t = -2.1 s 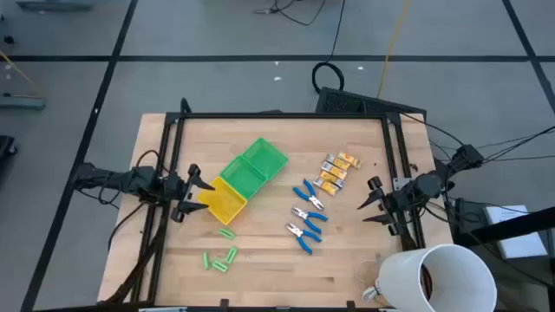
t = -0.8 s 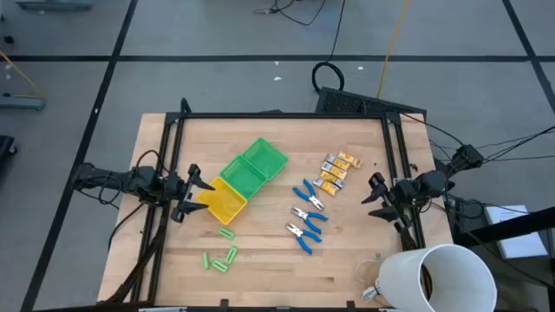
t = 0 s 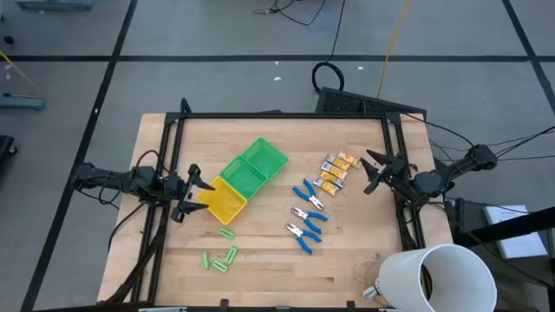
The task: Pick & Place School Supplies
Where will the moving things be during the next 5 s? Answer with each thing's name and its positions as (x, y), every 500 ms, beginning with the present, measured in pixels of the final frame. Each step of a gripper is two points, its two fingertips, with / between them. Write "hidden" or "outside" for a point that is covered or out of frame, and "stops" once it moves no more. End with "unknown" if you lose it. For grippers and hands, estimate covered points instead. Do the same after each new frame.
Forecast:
yellow glue stick: (349, 159) (349, 159) (349, 159) (349, 159) (349, 159) (348, 157) (347, 155) (331, 155) (315, 164) (310, 176) (303, 178)
robot's left gripper: (215, 191)/(210, 207) (215, 191)/(210, 207) (215, 191)/(210, 207) (215, 191)/(210, 207) (215, 191)/(210, 207) (215, 191)/(210, 207) (215, 191)/(210, 207) (215, 191)/(210, 207) (215, 191)/(210, 207) (212, 179)/(207, 195) (225, 166)/(226, 178)
robot's right gripper: (361, 156)/(367, 150) (342, 162)/(348, 155) (338, 154)/(348, 143) (348, 161)/(356, 152) (350, 167)/(357, 157) (351, 166)/(355, 161) (346, 157)/(349, 154) (330, 154)/(332, 151) (315, 169)/(316, 164) (312, 182)/(312, 177) (302, 181)/(303, 176)

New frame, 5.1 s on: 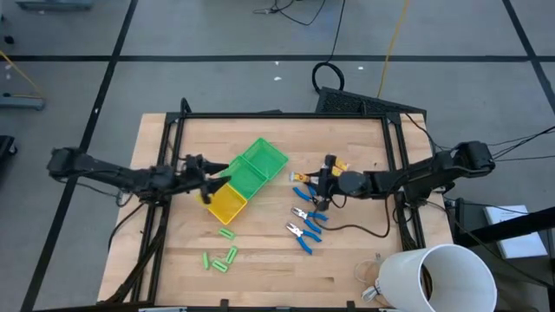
yellow glue stick: (302, 178) (305, 172) (307, 169) (306, 168) (304, 168) (304, 168) (304, 168) (302, 157) (273, 154) (268, 155) (263, 156)
robot's left gripper: (231, 166)/(233, 177) (278, 164)/(283, 178) (301, 165)/(307, 177) (296, 155)/(305, 166) (299, 163)/(306, 173) (299, 164)/(305, 172) (301, 166)/(303, 169) (295, 155)/(297, 158) (271, 153)/(272, 154) (262, 157)/(263, 158) (259, 157)/(261, 159)
robot's right gripper: (302, 180)/(303, 174) (307, 171)/(308, 166) (311, 168)/(313, 164) (311, 171)/(313, 166) (310, 169)/(312, 165) (310, 169)/(312, 165) (310, 171)/(312, 167) (313, 171)/(318, 162) (324, 169)/(331, 157) stops

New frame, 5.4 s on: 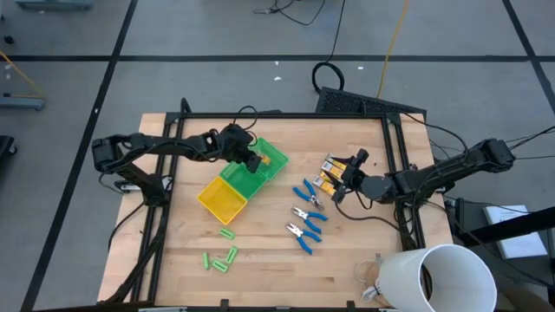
robot's left gripper: (258, 155)/(262, 159) (257, 145)/(266, 152) (265, 138)/(273, 145) (278, 136)/(283, 145) (258, 129)/(262, 140) (243, 135)/(247, 146) (245, 138)/(249, 146) (248, 138)/(253, 146) (248, 138)/(253, 146) (249, 139)/(253, 145) (251, 145)/(255, 153)
robot's right gripper: (324, 169)/(331, 157) (324, 169)/(331, 157) (324, 169)/(331, 157) (320, 177)/(326, 165) (321, 178)/(326, 166) (334, 172)/(341, 162) (343, 168)/(351, 160) (341, 165)/(348, 157) (338, 167)/(344, 159) (338, 168)/(342, 164) (333, 167)/(335, 163)

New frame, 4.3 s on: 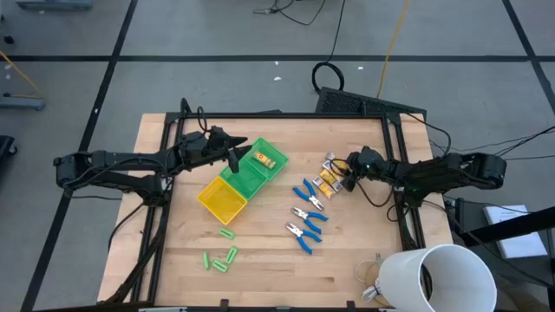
yellow glue stick: (337, 161) (332, 163) (326, 165) (321, 167) (319, 170) stops
robot's left gripper: (249, 139)/(253, 145) (250, 141)/(254, 148) (253, 149)/(256, 156) (271, 157)/(272, 161) (298, 167)/(302, 176) (308, 165)/(313, 175) stops
robot's right gripper: (338, 169)/(342, 163) (337, 167)/(340, 163) (328, 169)/(330, 164) (323, 172)/(325, 167) (318, 177)/(320, 171) stops

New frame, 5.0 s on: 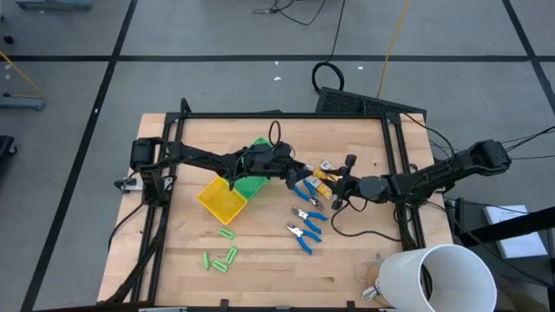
yellow glue stick: (317, 172) (317, 172) (317, 172) (316, 171) (302, 162) (280, 157) (266, 152) (263, 157) (263, 164) stops
robot's left gripper: (309, 167)/(313, 173) (310, 169)/(313, 175) (310, 168)/(313, 173) (311, 170)/(312, 172) (303, 157)/(304, 159) (276, 153)/(277, 155) (263, 148)/(264, 150) (262, 154)/(264, 155) (263, 164)/(264, 165) (262, 163)/(264, 164) (264, 159)/(268, 162)
robot's right gripper: (319, 176)/(320, 170) (319, 176)/(320, 170) (319, 176)/(320, 170) (319, 175)/(321, 169) (327, 172)/(333, 159) (335, 170)/(342, 157) stops

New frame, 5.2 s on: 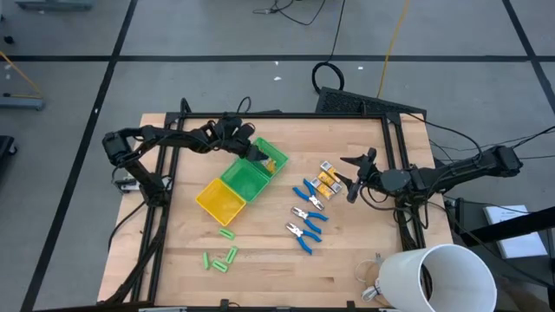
yellow glue stick: (332, 171) (332, 171) (332, 171) (332, 171) (332, 172) (332, 174) (330, 173) (327, 172) (324, 171) (319, 175) (311, 176)
robot's left gripper: (264, 155)/(269, 158) (267, 135)/(268, 142) (268, 135)/(268, 144) (270, 140)/(272, 151) (271, 143)/(272, 153) (271, 143)/(272, 153) (275, 154)/(275, 163) (283, 160)/(284, 170) (290, 166)/(292, 174) (297, 168)/(301, 175) (300, 170)/(304, 177)
robot's right gripper: (334, 171)/(341, 158) (334, 171)/(341, 158) (332, 172)/(338, 161) (330, 178)/(336, 168) (331, 181)/(336, 172) (332, 179)/(335, 174) (330, 175)/(333, 169) (325, 175)/(327, 169) (324, 174)/(327, 167) (319, 178)/(321, 171) (310, 179)/(312, 172)

